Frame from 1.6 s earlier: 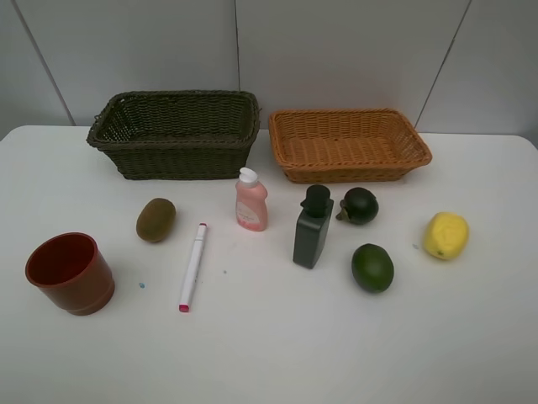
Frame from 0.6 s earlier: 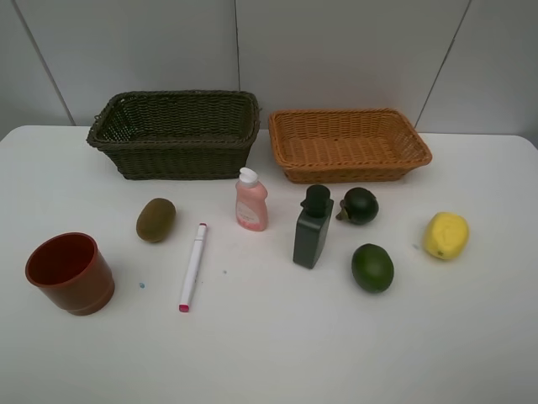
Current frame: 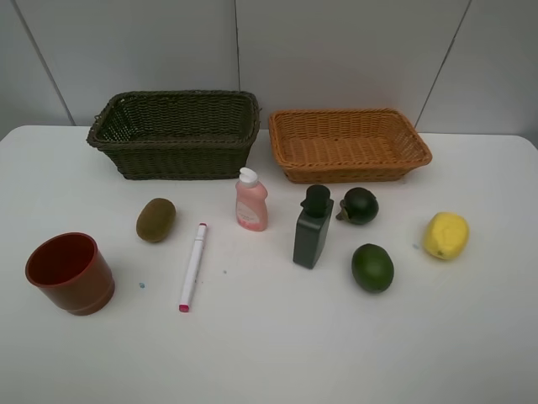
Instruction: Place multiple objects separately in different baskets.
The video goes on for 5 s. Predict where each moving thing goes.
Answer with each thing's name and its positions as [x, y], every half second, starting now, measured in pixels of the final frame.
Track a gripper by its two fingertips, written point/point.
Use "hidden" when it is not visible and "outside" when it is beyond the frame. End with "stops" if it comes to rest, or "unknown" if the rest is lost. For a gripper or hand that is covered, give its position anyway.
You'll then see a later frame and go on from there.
yellow lemon: [446, 236] [446, 236] [446, 236] [446, 236] [446, 236] [446, 236] [446, 237] [448, 238] [456, 218] [467, 154] [428, 150]
black robot gripper: outside outside outside outside [425, 236]/[490, 248] [424, 238]/[480, 249] [423, 240]/[468, 249] [424, 242]/[467, 249] [430, 222]/[474, 229] [439, 162]/[486, 167] [405, 157]/[446, 158]

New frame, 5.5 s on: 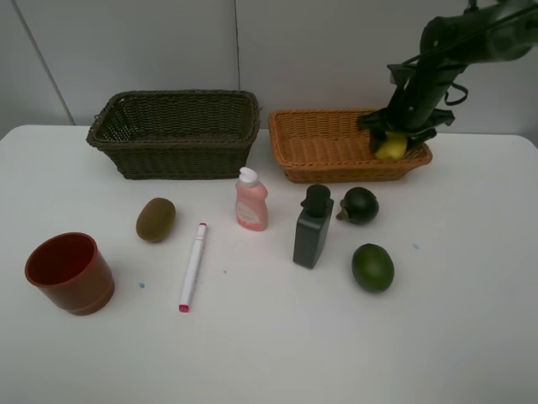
dark round mangosteen: [359, 206] [359, 206] [359, 206] [359, 206] [359, 206] [359, 206] [359, 206] [359, 206] [359, 206] [359, 206] [370, 140]
black robot gripper: [372, 151]/[408, 150] [369, 155]/[410, 153] [365, 158]/[413, 156] [371, 140]/[422, 137] [361, 114]/[419, 109] [344, 161]/[400, 157] [339, 195]/[393, 191] [334, 212]/[383, 209] [338, 218]/[375, 215] [338, 220]/[374, 215] [344, 152]/[386, 149]

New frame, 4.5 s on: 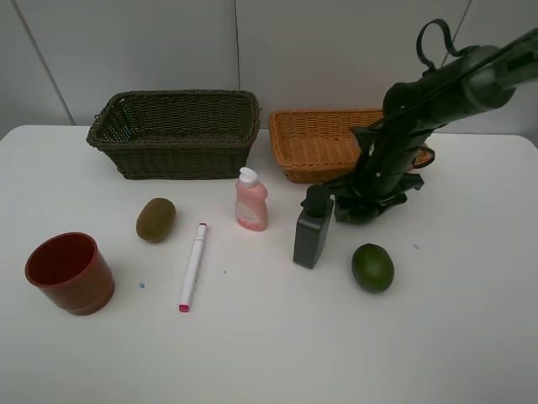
dark round mangosteen: [359, 206] [370, 137] [375, 90] [360, 115] [344, 140] [343, 148] stops
black robot gripper: [338, 220]/[374, 215] [345, 149]/[386, 146] [347, 102]/[391, 99] [335, 126]/[375, 123] [323, 151]/[358, 147] [320, 158]/[358, 153] [317, 150]/[367, 145] [332, 89]/[392, 85] [356, 62]/[427, 63] [372, 173]/[445, 177] [358, 235]/[427, 231]

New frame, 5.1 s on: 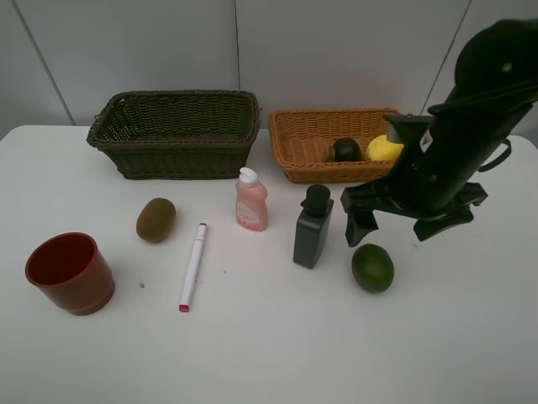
green lime: [372, 268] [372, 268] [372, 268] [372, 268] [371, 253] [383, 184] [395, 115] [383, 68] [334, 93] [317, 135] [309, 144]
black robot gripper: [351, 245]/[419, 239] [344, 266]/[408, 258] [338, 282]/[399, 273] [340, 283]/[397, 273] [351, 265]/[393, 259] [362, 196]/[407, 190] [373, 126]/[421, 122] [362, 79]/[407, 75] [318, 100]/[353, 98] [302, 140]/[334, 137] [298, 141]/[336, 139]

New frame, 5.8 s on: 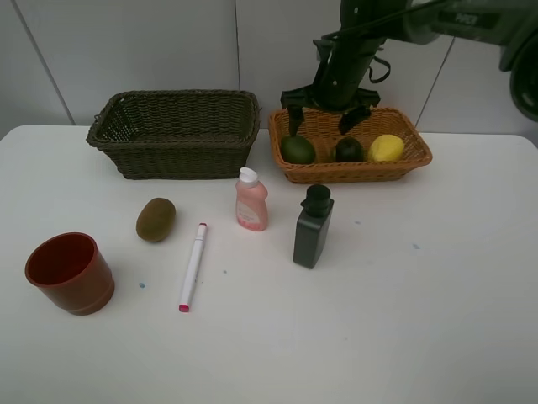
dark rectangular bottle: [313, 227] [313, 227] [313, 227] [313, 227] [313, 227] [313, 227] [313, 227] [312, 227] [312, 228] [313, 229] [324, 197]
black robot gripper: [293, 136]/[342, 133] [303, 93]/[360, 102] [300, 67]/[360, 84] [321, 148]/[386, 157] [300, 180]/[366, 190] [280, 205]/[343, 217] [281, 219]/[341, 231] [285, 227]/[336, 237] [292, 230]/[329, 237] [297, 233]/[327, 238] [307, 201]/[339, 206]

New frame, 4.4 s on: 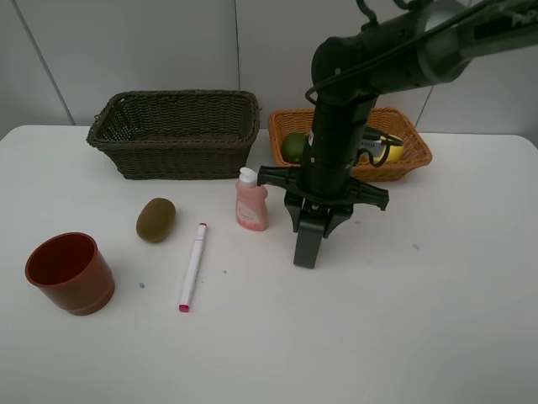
dark rectangular bottle: [312, 228] [321, 215] [336, 128] [317, 54] [263, 36] [230, 73] [222, 96] [214, 118] [218, 130] [224, 136] [227, 137]
black robot gripper: [295, 231]/[325, 237] [304, 218]/[336, 223] [318, 132]/[353, 136] [299, 59]/[334, 65] [246, 39]/[271, 48] [214, 76]/[229, 82] [205, 99]/[220, 104] [195, 122]/[211, 127] [190, 130]/[214, 140] [187, 126]/[208, 140] [192, 76]/[207, 93]

